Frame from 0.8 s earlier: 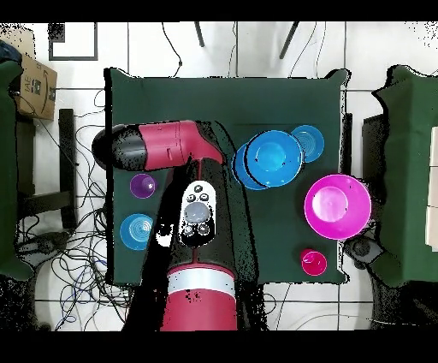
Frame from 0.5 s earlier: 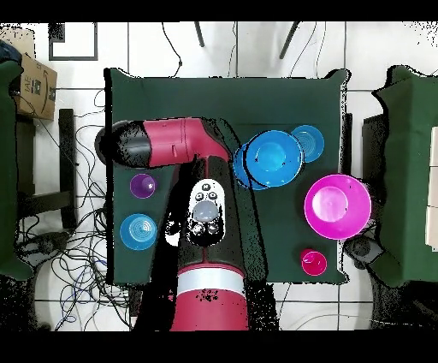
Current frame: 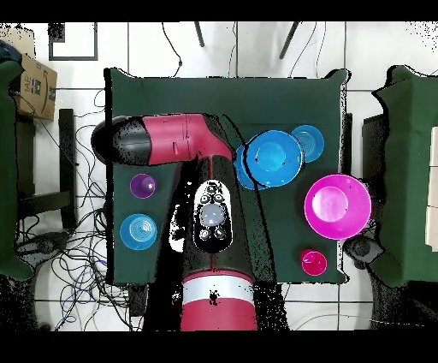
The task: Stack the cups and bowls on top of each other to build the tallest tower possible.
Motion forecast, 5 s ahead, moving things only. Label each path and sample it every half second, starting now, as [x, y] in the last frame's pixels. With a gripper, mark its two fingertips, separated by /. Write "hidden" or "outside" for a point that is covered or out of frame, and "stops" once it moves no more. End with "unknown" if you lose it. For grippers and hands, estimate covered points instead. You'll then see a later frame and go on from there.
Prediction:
gripper: [159, 127]/[173, 134] [151, 137]/[165, 143] [149, 151]/[163, 157] [150, 158]/[163, 164] [149, 164]/[162, 169] [147, 164]/[160, 170] [143, 169]/[156, 173] [144, 175]/[156, 180] [146, 181]/[158, 185] [150, 184]/[163, 188] [155, 185]/[167, 188]

